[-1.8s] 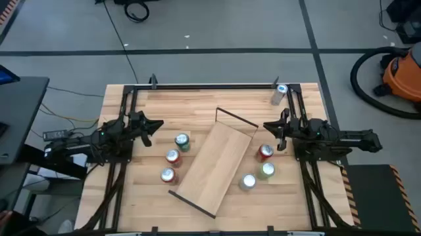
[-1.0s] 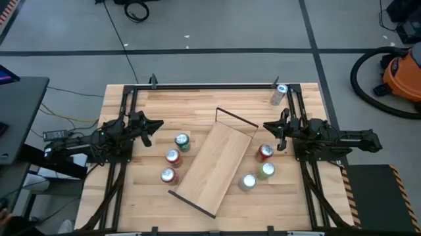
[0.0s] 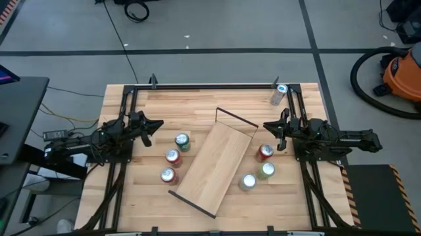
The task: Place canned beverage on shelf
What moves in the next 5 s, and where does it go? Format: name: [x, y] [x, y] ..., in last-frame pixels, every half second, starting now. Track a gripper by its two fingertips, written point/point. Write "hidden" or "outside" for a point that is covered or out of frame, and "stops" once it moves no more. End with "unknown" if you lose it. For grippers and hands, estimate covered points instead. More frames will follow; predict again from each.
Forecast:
robot's left gripper: [163, 122]/[164, 123] [163, 122]/[164, 123] [161, 118]/[161, 120] [156, 128]/[156, 130] [157, 120]/[156, 122] [163, 109]/[164, 114] stops
robot's right gripper: [263, 125]/[263, 123] [263, 125]/[263, 123] [263, 125]/[264, 122] [283, 108]/[283, 106] [260, 110]/[261, 108] [257, 133]/[258, 130] [264, 148]/[268, 139] [264, 154]/[269, 143] stops

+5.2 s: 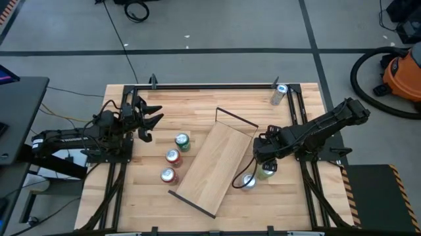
red soda can: hidden hidden hidden [259, 152] [255, 151] [248, 151] [233, 145] [223, 137] [222, 129] stops
robot's right gripper: [264, 158]/[267, 142] [265, 156]/[268, 141] [264, 156]/[267, 142] [264, 157]/[267, 144] [258, 157]/[261, 144] [250, 153]/[254, 140] [234, 146]/[240, 133] [224, 138]/[230, 126] [219, 133]/[225, 121] stops

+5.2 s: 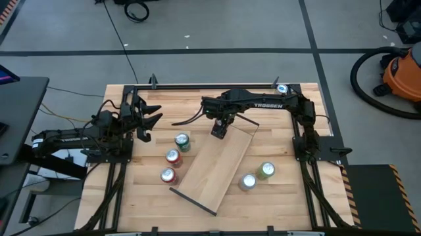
robot's left gripper: [161, 106]/[163, 114] [161, 106]/[163, 114] [161, 106]/[163, 114] [162, 107]/[163, 114] [162, 107]/[163, 114] [162, 107]/[162, 114] [164, 113]/[164, 120] stops
robot's right gripper: [219, 131]/[226, 118] [219, 133]/[226, 120] [219, 129]/[226, 116] [220, 135]/[226, 120] [229, 162]/[230, 145] [238, 184]/[240, 166] [243, 191]/[241, 172] [250, 193]/[245, 174] [252, 192]/[245, 176] [250, 190]/[245, 177] [251, 187]/[247, 173]

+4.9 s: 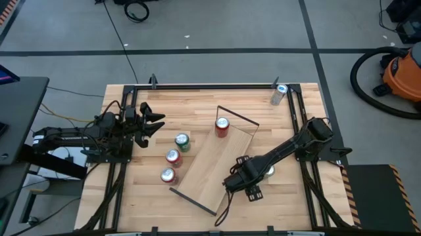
silver soda can: hidden [245, 171] [240, 154] [238, 146] [237, 141] [237, 138] stops
robot's right gripper: [250, 189]/[246, 174] [248, 178]/[246, 163] [243, 162]/[245, 148] [240, 153]/[240, 140] [240, 146]/[239, 132] [240, 144]/[239, 131] stops

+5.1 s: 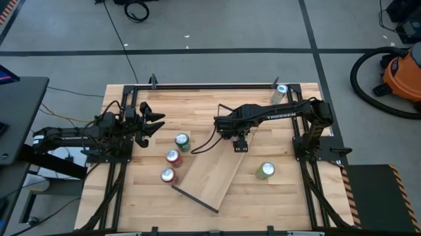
robot's right gripper: [238, 144]/[237, 128] [239, 143]/[237, 128] [242, 144]/[234, 131] [244, 143]/[232, 134] [245, 140]/[230, 134] [245, 139]/[231, 134] [246, 139]/[232, 133] [247, 139]/[231, 132] [247, 140]/[231, 132] [244, 153]/[228, 144] [244, 174]/[238, 157]

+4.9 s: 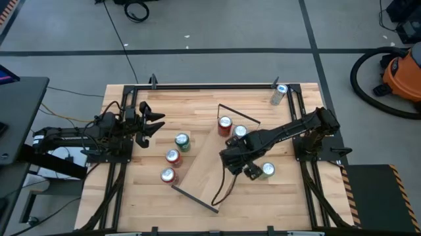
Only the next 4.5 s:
light green soda can: [265, 171] [265, 171] [265, 171] [265, 171] hidden hidden hidden hidden hidden [243, 161]
robot's right gripper: [244, 171]/[234, 155] [251, 173]/[256, 157] [255, 165]/[265, 151] [262, 168]/[271, 154] [264, 174]/[272, 160] [263, 178]/[270, 162] [264, 180]/[270, 166] [260, 178]/[266, 166] [252, 171]/[257, 158] [239, 164]/[243, 150]

